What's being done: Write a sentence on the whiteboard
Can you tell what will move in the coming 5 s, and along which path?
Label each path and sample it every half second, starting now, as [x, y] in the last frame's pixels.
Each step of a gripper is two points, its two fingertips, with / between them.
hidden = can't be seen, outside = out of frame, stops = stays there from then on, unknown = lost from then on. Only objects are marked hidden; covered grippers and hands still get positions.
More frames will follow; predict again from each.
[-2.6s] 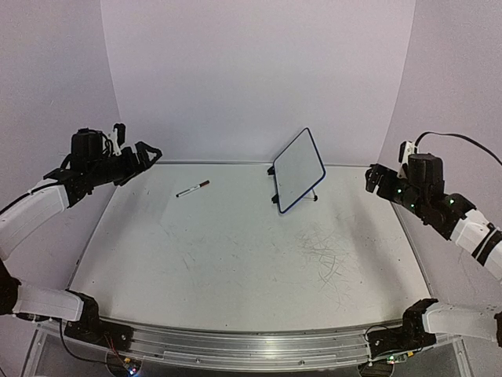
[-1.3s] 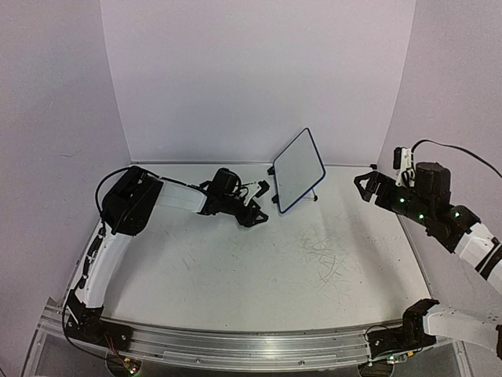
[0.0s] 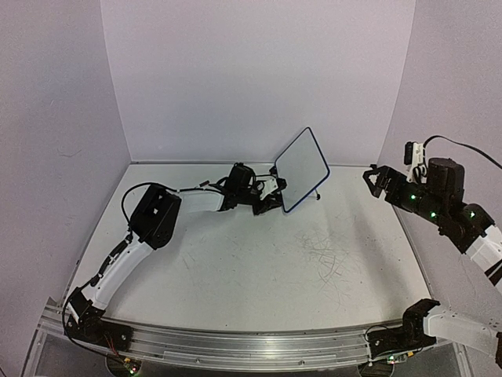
blue-framed whiteboard on stand: [300, 170] [300, 176] [298, 186] [297, 196] [301, 201] [302, 201] [302, 201] [302, 201] [301, 200] [300, 200] [285, 212]
left gripper: [281, 204]/[278, 198] [284, 211]/[283, 206] [291, 229]/[291, 221] [297, 246]/[299, 236] [294, 243]/[297, 238] [254, 224]/[251, 218] [209, 207]/[194, 204] [180, 198]/[156, 195] [181, 199]/[156, 196] [183, 200]/[157, 196] [200, 200]/[172, 195]
right gripper: [364, 175]/[384, 169] [359, 181]/[377, 174] [351, 189]/[368, 182] [344, 198]/[358, 189] [355, 202]/[366, 192] [316, 219]/[327, 215] [293, 229]/[307, 236] [277, 236]/[294, 249] [280, 238]/[294, 249] [283, 240]/[293, 249] [286, 257]/[293, 258]

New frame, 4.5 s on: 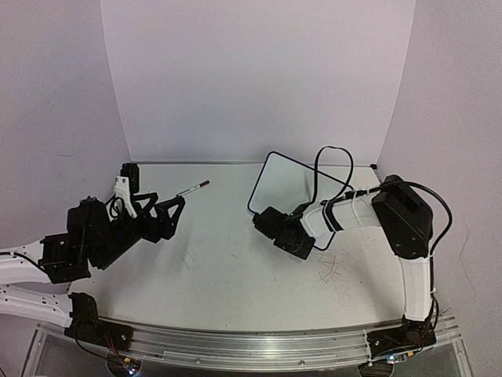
blue-framed whiteboard on stand: [300, 200] [285, 212] [265, 226] [260, 230] [267, 231] [270, 230] [269, 230] [269, 229] [263, 231] stops
left gripper: [183, 200]/[157, 196] [200, 200]/[172, 195] [212, 194]/[185, 192] [214, 183]/[185, 182] [221, 184]/[192, 182] [223, 182]/[193, 180] [225, 179]/[193, 176] [229, 176]/[196, 173] [229, 175]/[197, 172] [195, 152]/[187, 155] [185, 164]/[190, 164]
right gripper: [283, 240]/[293, 249] [286, 257]/[293, 258] [293, 263]/[298, 264] [292, 265]/[297, 264] [293, 268]/[298, 268] [306, 252]/[311, 250] [332, 221]/[336, 214] [330, 217]/[334, 214] [320, 220]/[326, 217] [334, 209]/[341, 205] [340, 201]/[354, 198]

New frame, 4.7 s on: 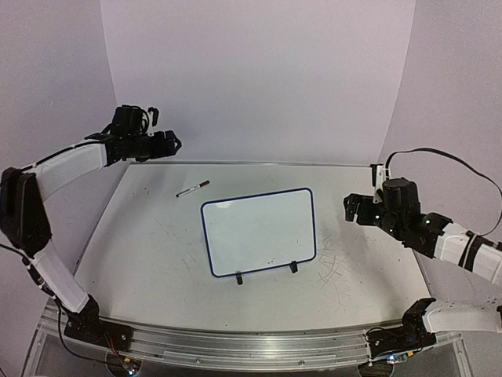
white marker pen: [192, 188] [192, 188] [195, 192] [191, 202] [187, 212] [194, 209] [220, 183] [247, 157] [274, 144] [285, 151] [286, 164]
red-brown marker cap: [205, 183] [205, 183] [207, 185] [201, 194] [195, 203] [200, 198] [226, 166] [252, 135] [279, 118] [291, 124] [289, 138]
left gripper: [173, 137]/[180, 145] [195, 188]/[198, 181] [198, 193]/[196, 190] [191, 207]/[189, 204] [184, 220]/[182, 217] [189, 220]/[187, 218] [215, 198]/[214, 197] [242, 176]/[240, 175] [270, 167]/[268, 166] [282, 174]/[279, 174] [279, 192]/[277, 192]
right gripper: [344, 202]/[351, 198] [336, 201]/[357, 197] [340, 203]/[364, 199] [345, 201]/[366, 197] [350, 199]/[368, 195] [345, 195]/[361, 192] [322, 190]/[335, 186] [298, 185]/[309, 181] [285, 172]/[291, 169] [287, 143]/[285, 141] [280, 160]/[278, 159]

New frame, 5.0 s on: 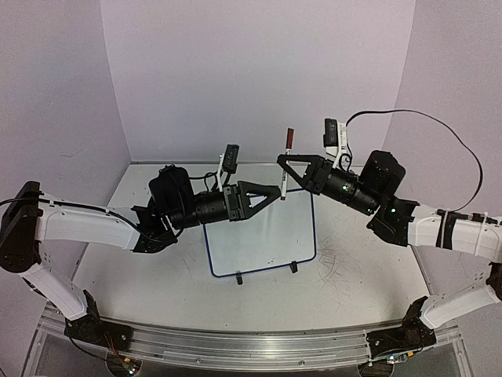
white marker pen: [286, 164] [290, 204] [290, 217] [290, 218] [290, 218] [276, 195] [268, 174] [270, 164] [270, 160] [270, 158] [283, 177]
red-brown marker cap: [289, 138] [281, 182] [278, 195] [277, 196] [278, 198] [260, 177] [248, 159] [248, 150] [248, 147] [247, 145] [202, 139]
left gripper: [279, 192]/[277, 192] [281, 192]/[278, 190] [285, 199]/[281, 196] [287, 204]/[284, 201] [286, 202]/[283, 200] [266, 176]/[264, 175] [254, 155]/[252, 154] [253, 147]/[251, 147] [252, 143]/[250, 144] [251, 141]/[250, 142] [206, 139]/[205, 140]
right gripper: [280, 160]/[278, 159] [282, 202]/[280, 203] [282, 215]/[281, 217] [283, 217]/[281, 219] [284, 216]/[280, 222] [288, 201]/[297, 201] [283, 179]/[296, 174] [273, 160]/[276, 156] [266, 153]/[267, 151] [262, 154]/[262, 153] [279, 177]/[279, 176]

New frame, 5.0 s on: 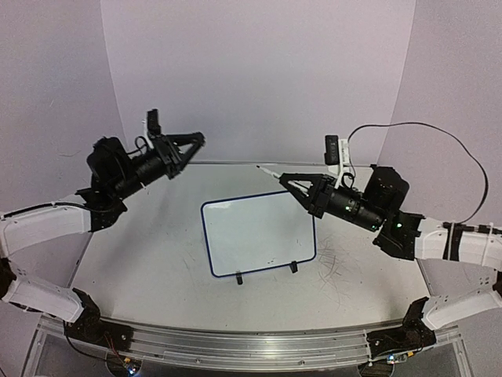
white marker pen: [284, 179] [335, 177] [330, 179] [326, 180] [327, 179] [335, 183] [330, 187] [330, 184] [316, 186] [292, 192] [268, 197]
red-brown marker cap: [198, 139] hidden hidden hidden [177, 262] stops
left gripper: [202, 139]/[202, 140] [155, 153]/[155, 154] [167, 223]/[168, 221] [174, 263]/[176, 260] [166, 266]/[174, 260] [155, 219]/[173, 220] [180, 211]/[188, 210] [193, 214]/[196, 211] [197, 215]/[200, 212] [203, 217]/[204, 214] [206, 214]/[206, 212]
right gripper: [280, 179]/[281, 178] [332, 179]/[334, 177] [327, 181]/[329, 179] [324, 181]/[325, 180] [324, 181]/[326, 179] [332, 184]/[334, 182] [327, 187]/[329, 186] [328, 184]/[330, 183] [314, 186]/[316, 185] [289, 193]/[291, 191] [265, 197]/[266, 196]

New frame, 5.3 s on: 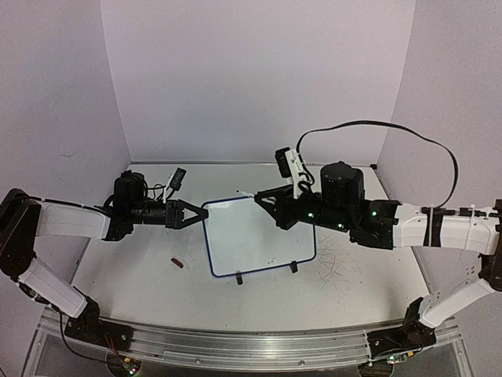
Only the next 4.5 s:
white marker pen: [257, 197] [231, 210] [228, 218] [224, 215] [224, 215] [223, 215] [222, 216] [226, 217] [226, 218] [222, 217]
left gripper: [208, 214]/[206, 212] [208, 222]/[206, 220] [209, 226]/[208, 224] stops
right gripper: [255, 198]/[256, 196] [229, 211]/[231, 210] [225, 218]/[227, 216] [221, 216]/[223, 214] [220, 216]/[222, 214] [220, 215]/[221, 213] [220, 216]/[221, 214] [224, 216]/[226, 214] [224, 218]/[225, 216] [220, 217]/[222, 215]

